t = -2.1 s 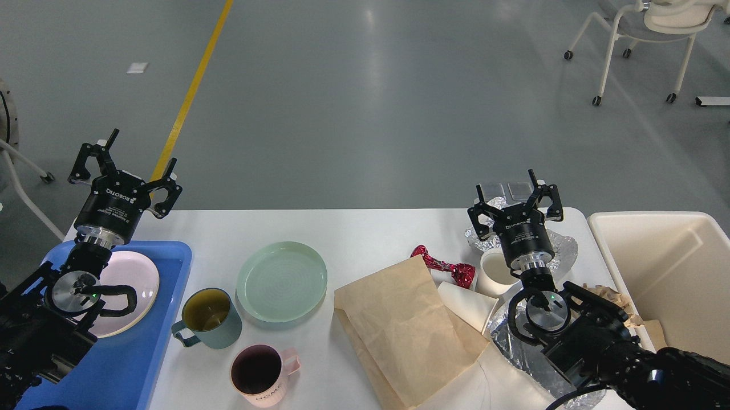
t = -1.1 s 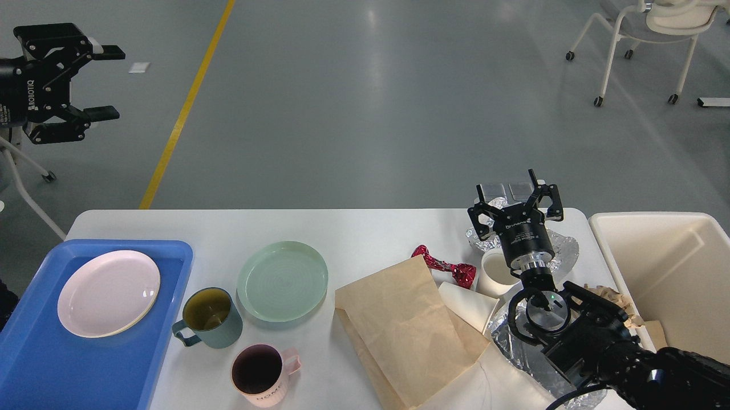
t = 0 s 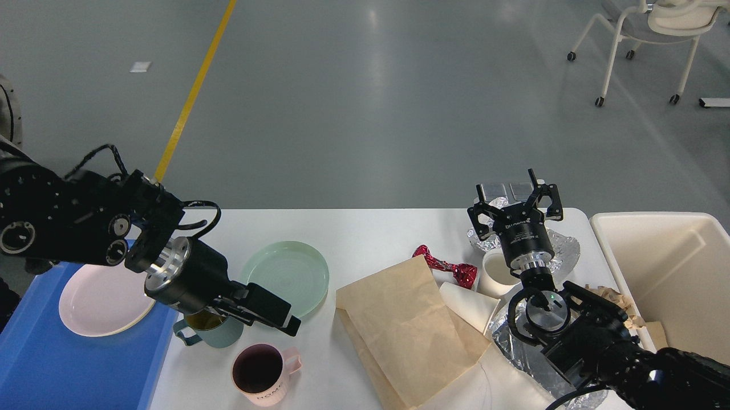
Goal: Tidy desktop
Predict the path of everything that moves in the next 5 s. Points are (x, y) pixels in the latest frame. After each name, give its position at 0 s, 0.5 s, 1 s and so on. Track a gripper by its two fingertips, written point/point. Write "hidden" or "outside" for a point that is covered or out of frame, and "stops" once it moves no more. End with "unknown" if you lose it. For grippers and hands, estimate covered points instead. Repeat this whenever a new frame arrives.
pink mug: (262, 376) (262, 376) (262, 376) (262, 376) (263, 376) (219, 356) (84, 333) (6, 382) (15, 388) (19, 384) (20, 384)
robot's left gripper: (302, 310)/(260, 306) (274, 353)/(240, 339) (257, 368)/(225, 353) (251, 368)/(230, 357) (247, 366)/(247, 366) (240, 338)/(240, 338) (69, 298)/(68, 298) outside outside (22, 318)/outside (113, 113)/(71, 112)

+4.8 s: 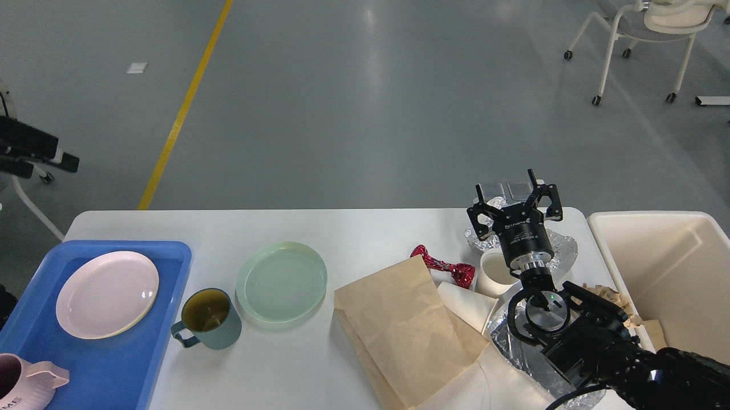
teal mug: (211, 318) (211, 318) (211, 318) (211, 318) (210, 317) (196, 282) (129, 213) (79, 332) (86, 376) (88, 385) (88, 383)
robot's left gripper: (68, 181)/(24, 186) (184, 211)/(145, 198) (165, 291)/(128, 276) (187, 296)/(158, 286) (196, 300)/(196, 300) (195, 289)/(195, 289) (103, 167)/(103, 167) (45, 345)/(45, 345) (72, 362)/(71, 361) (92, 362)/(59, 354) (67, 71)/(18, 71)

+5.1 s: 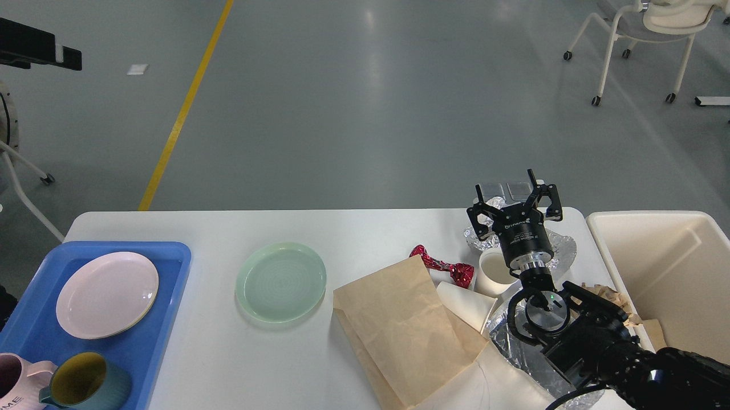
light green plate: (283, 282) (283, 282) (283, 282) (283, 282) (283, 282) (281, 295) (284, 299) (223, 226) (110, 198) (74, 262) (95, 291)
robot's left gripper: (79, 54)/(30, 52) (204, 250)/(169, 245) (238, 262)/(206, 257) (254, 266)/(228, 261) (250, 278)/(235, 274) (243, 277)/(243, 277) (255, 278)/(255, 278) (174, 206)/(174, 206) (45, 171)/(45, 171) (11, 251)/(11, 251) (36, 285)/(36, 285)

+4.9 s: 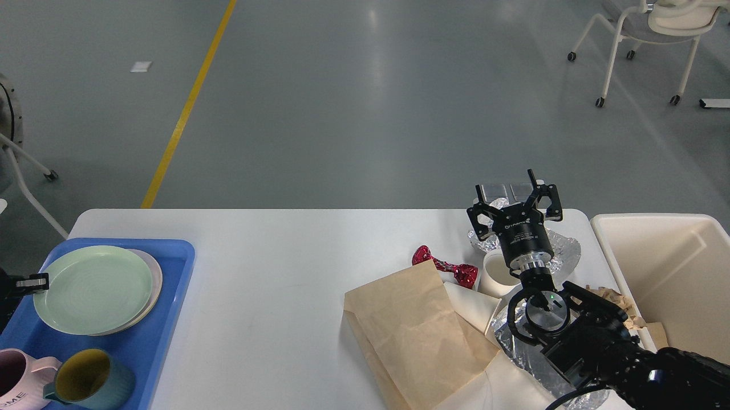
light green plate: (94, 289) (101, 297) (106, 299) stops
robot's left gripper: (34, 278)/(34, 278) (47, 292)/(38, 294) (61, 280)/(33, 286) outside outside/(45, 118) (60, 97)/(110, 130) (101, 88)/(150, 121) (128, 78)/(176, 109) (138, 123)/(185, 149) (146, 158)/(193, 180) (144, 162)/(191, 182)

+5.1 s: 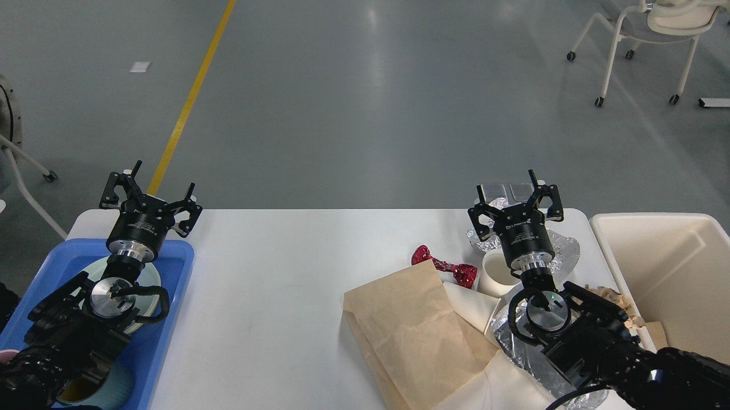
robot's right gripper: (527, 168)/(480, 184) (527, 168)/(481, 184) (523, 158)/(474, 171) (621, 40)/(557, 36) (620, 33)/(559, 57) (632, 57)/(574, 77) (510, 34)/(485, 83) (465, 187)/(522, 178) (515, 267)/(573, 279) (493, 302)/(544, 308) (432, 306)/(476, 311)

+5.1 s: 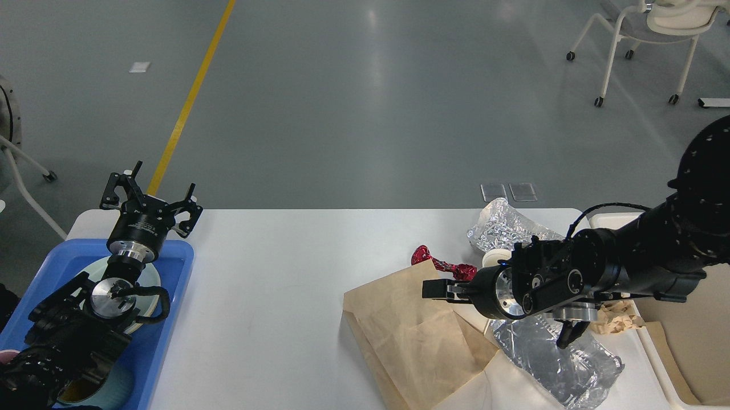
brown paper bag: (419, 337) (416, 341) (414, 339) (425, 341) (445, 353) (447, 353) (447, 353) (447, 354) (446, 354) (454, 338) (468, 322)
white paper cup: (501, 273) (501, 273) (501, 273) (505, 270) (517, 263) (517, 263) (517, 263) hidden (517, 263) hidden hidden
white paper cup: (471, 305) hidden hidden hidden (497, 300) (498, 300) (498, 300) hidden hidden hidden hidden
flat silver foil bag: (555, 346) (555, 346) (557, 348) (564, 350) (574, 352) (574, 352) (574, 352) (574, 352) (574, 352) (582, 351) (591, 351)
crumpled silver foil: (521, 240) (521, 240) (521, 240) (523, 239) (527, 235) (527, 235) (527, 235) (527, 235) (527, 235) (530, 231) (534, 228)
robot's right gripper: (426, 293)/(469, 297) (396, 293)/(436, 294) (398, 293)/(433, 293) (416, 309)/(455, 308) (442, 315)/(483, 316) (444, 260)/(493, 261) (419, 228)/(455, 274) (417, 288)/(440, 331) (423, 298)/(432, 315) (424, 315)/(424, 315) (471, 264)/(471, 264)

